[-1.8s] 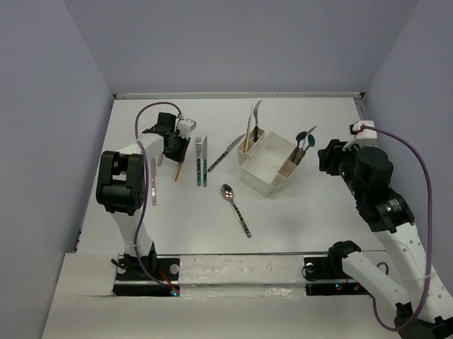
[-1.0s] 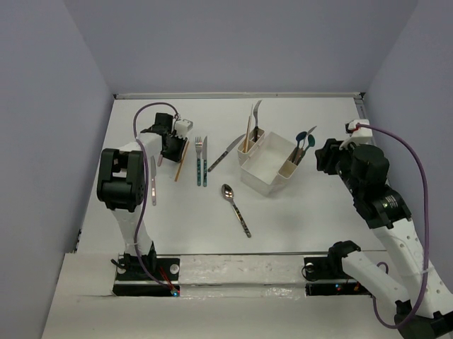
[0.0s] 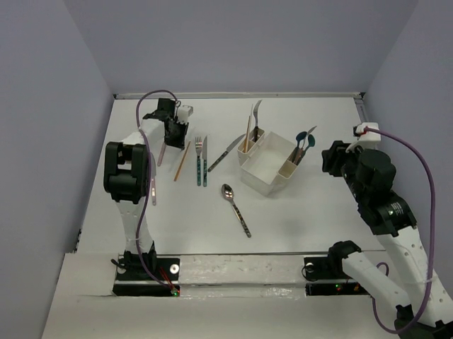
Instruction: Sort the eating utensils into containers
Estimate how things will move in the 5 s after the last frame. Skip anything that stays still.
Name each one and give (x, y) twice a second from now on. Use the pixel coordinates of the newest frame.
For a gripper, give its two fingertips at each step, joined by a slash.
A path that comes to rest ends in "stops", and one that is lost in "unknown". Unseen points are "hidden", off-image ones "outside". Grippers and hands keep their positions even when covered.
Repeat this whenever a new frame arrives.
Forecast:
white chopstick: (178, 145) (212, 58) (233, 87) (252, 115) (250, 128) stops
orange chopstick: (182, 161) (182, 161) (182, 161) (182, 161) (182, 161) (182, 161) (182, 161) (182, 161) (181, 161) (186, 147) (202, 78)
robot's left gripper: (184, 148)/(184, 148) (209, 67)/(209, 67) (240, 96)/(240, 96) (249, 122)/(249, 122) (250, 134)/(250, 134) (243, 129)/(248, 137) (174, 79)/(189, 87) (173, 154)/(185, 160) (179, 158)/(190, 164) (189, 152)/(189, 152) (199, 71)/(199, 71)
robot's right gripper: (324, 150)/(337, 150) (332, 150)/(346, 150) (354, 148)/(366, 150) (355, 157)/(367, 160) (356, 162)/(368, 165) (352, 160)/(365, 163) (320, 138)/(333, 138) (313, 147)/(326, 147) (318, 150)/(331, 150) (321, 153)/(335, 153) (324, 150)/(338, 150)

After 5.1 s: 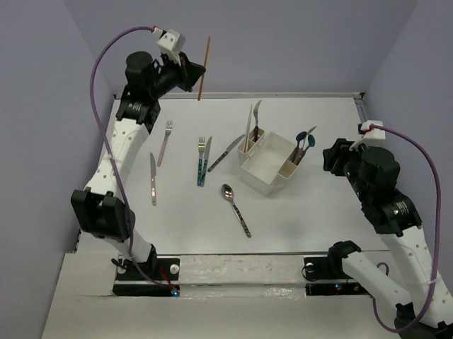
orange chopstick: (204, 69) (242, 119) (247, 126) (247, 132) stops
pink-handled knife: (153, 179) (153, 179) (153, 179) (153, 179) (153, 179) (153, 179) (153, 179) (152, 177) (148, 173) (144, 101) (221, 79)
robot's left gripper: (205, 69)/(205, 69) (246, 122)/(246, 122) (247, 123)/(247, 123) (247, 133)/(247, 134) (236, 109)/(247, 124) (139, 101)/(159, 109) (144, 180)/(160, 186) (150, 185)/(155, 187) (146, 182)/(148, 182) (140, 112)/(142, 113) (215, 91)/(216, 93)
robot's right gripper: (325, 149)/(339, 150) (329, 145)/(344, 145) (342, 148)/(356, 150) (348, 154)/(363, 157) (336, 141)/(351, 143) (307, 131)/(321, 130) (310, 141)/(323, 141) (314, 146)/(327, 146) (316, 146)/(329, 147) (304, 139)/(318, 138) (251, 104)/(261, 102)

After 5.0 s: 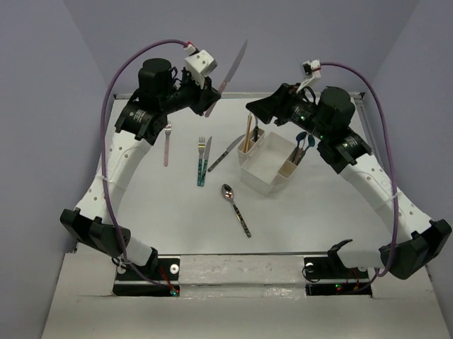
pink-handled knife: (226, 78) (241, 82) (248, 85) (260, 93) (298, 131) (301, 141) (293, 150) (289, 152) stops
pink-handled fork: (167, 143) (167, 143) (167, 143) (167, 143) (167, 143) (167, 143) (167, 143) (167, 143) (170, 142) (175, 138) (203, 108)
robot's left gripper: (219, 93)/(221, 95) (240, 100)/(241, 101) (240, 100)/(242, 101) (240, 105)/(242, 107) (205, 102)/(224, 117) (159, 132)/(181, 140) (154, 137)/(172, 141) (163, 139)/(173, 142) (170, 149)/(172, 149) (173, 134)/(174, 134) (206, 84)/(207, 85)
robot's right gripper: (248, 104)/(258, 102) (242, 94)/(249, 95) (242, 93)/(250, 96) (238, 94)/(238, 94) (288, 135)/(289, 135) (296, 148)/(297, 148) (288, 154)/(298, 155) (297, 142)/(310, 143) (303, 138)/(317, 139) (293, 122)/(310, 121) (234, 103)/(256, 96)

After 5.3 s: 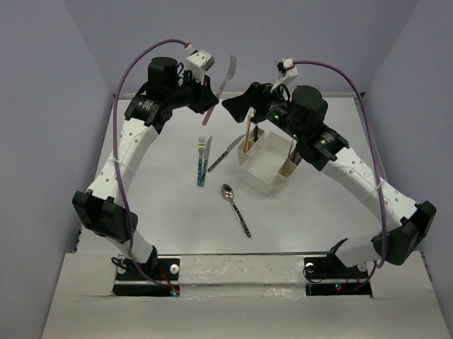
pink-handled fork: (219, 90) (223, 91) (224, 92) (237, 91) (292, 84) (280, 98) (268, 112) (264, 119) stops
robot's left gripper: (217, 99)/(218, 100) (220, 101)/(222, 102) (222, 101)/(223, 102) (212, 100)/(230, 114) (170, 107)/(192, 113) (164, 118)/(186, 123) (161, 118)/(183, 123) (162, 120)/(183, 125) (190, 148)/(205, 156) (194, 159)/(204, 164) (194, 163)/(201, 166)
robot's right gripper: (223, 102)/(240, 97) (219, 91)/(233, 93) (217, 89)/(223, 91) (226, 92)/(227, 92) (286, 83)/(287, 83) (268, 101)/(269, 101) (265, 110)/(266, 110) (259, 115)/(268, 117) (272, 95)/(284, 96) (286, 109)/(299, 109) (292, 112)/(305, 113)

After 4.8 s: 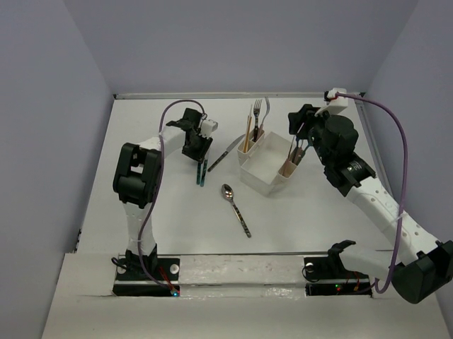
teal-handled fork: (200, 160) (193, 160) (173, 134) (213, 69) (225, 83) (224, 85) (225, 88) (244, 95) (258, 101) (267, 107) (263, 115)
robot's left gripper: (196, 159)/(202, 163) (191, 164)/(193, 164) (172, 139)/(174, 139) (211, 77)/(213, 78) (222, 91)/(224, 93) (222, 93)/(224, 95) (222, 96)/(224, 98) (217, 97)/(235, 114) (188, 123)/(207, 134) (188, 152)/(199, 160) (190, 163)/(200, 170)
robot's right gripper: (290, 113)/(303, 113) (292, 112)/(305, 113) (285, 111)/(298, 110) (226, 92)/(238, 87) (221, 81)/(230, 81) (222, 81)/(229, 83) (221, 82)/(228, 84) (225, 89)/(225, 89) (271, 86)/(271, 87) (266, 97)/(266, 98) (259, 111)/(260, 111)

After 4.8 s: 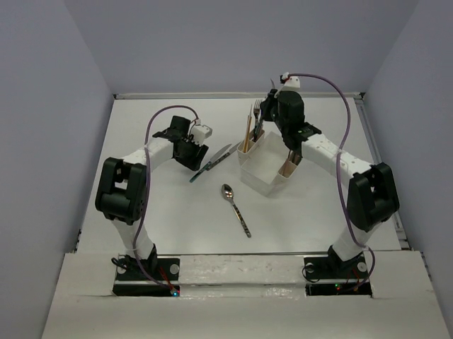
teal-handled fork: (265, 112) (259, 119) stops
teal-handled knife: (210, 162) (210, 162) (209, 161) (206, 160) (190, 159) (193, 114) (207, 89) (208, 88) (210, 90) (214, 91) (272, 114)
robot's left gripper: (189, 162)/(200, 168) (193, 163)/(201, 168) (200, 164)/(207, 169) (198, 166)/(199, 167) (185, 165)/(186, 166) (187, 128)/(188, 129) (201, 99)/(203, 100) (201, 102)/(203, 103) (203, 102)/(205, 103) (202, 102)/(211, 108) (192, 113)/(210, 126)
robot's right gripper: (263, 103)/(263, 104) (253, 111)/(264, 112) (263, 101)/(276, 102) (275, 97)/(289, 98) (278, 101)/(293, 102) (270, 97)/(283, 97) (213, 91)/(227, 89) (205, 93)/(216, 94) (196, 92)/(203, 94) (201, 94)/(202, 94) (255, 108)/(256, 107)

